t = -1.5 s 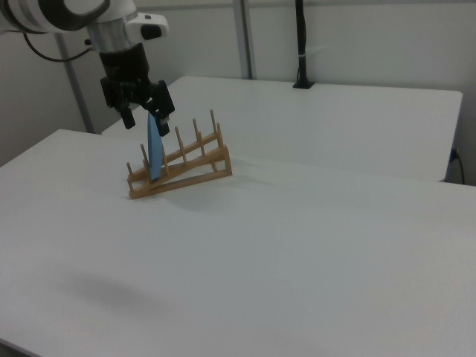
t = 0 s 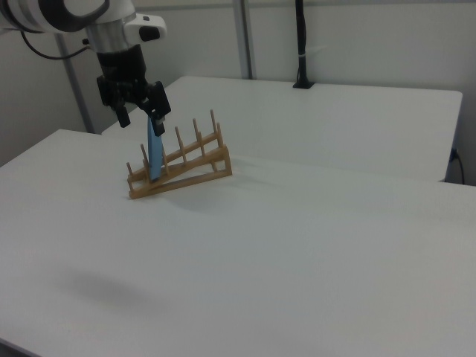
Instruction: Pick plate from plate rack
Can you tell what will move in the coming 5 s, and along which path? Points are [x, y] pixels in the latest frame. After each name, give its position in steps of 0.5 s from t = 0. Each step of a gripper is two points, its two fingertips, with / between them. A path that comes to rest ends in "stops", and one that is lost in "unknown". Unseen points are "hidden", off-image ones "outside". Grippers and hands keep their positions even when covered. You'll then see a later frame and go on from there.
blue plate: [155, 147] [155, 147] [155, 147] [155, 147] [155, 147] [155, 147] [154, 137] [153, 124] [152, 133] [151, 148] [167, 189]
gripper: [158, 134]/[127, 126] [162, 133]/[124, 131] [174, 110]/[136, 112] [165, 107]/[133, 108] [164, 127]/[137, 129] [165, 139]/[152, 139] [161, 133]/[156, 133] [160, 124]/[158, 124] [163, 109]/[161, 109] [167, 132]/[165, 132] [198, 185]/[195, 184]

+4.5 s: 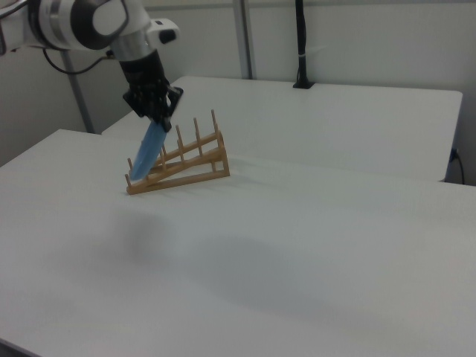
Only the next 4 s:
blue plate: [150, 146] [166, 187] [182, 228] [193, 258] [194, 260] [194, 262] [195, 263] stops
gripper: [167, 130]/[164, 130] [195, 180]/[192, 180] [221, 236]/[218, 235] [227, 261]/[224, 260] [241, 263]/[217, 255] [242, 216]/[207, 200] [185, 164]/[155, 146] [142, 139]/[120, 120] [168, 126]/[139, 115]

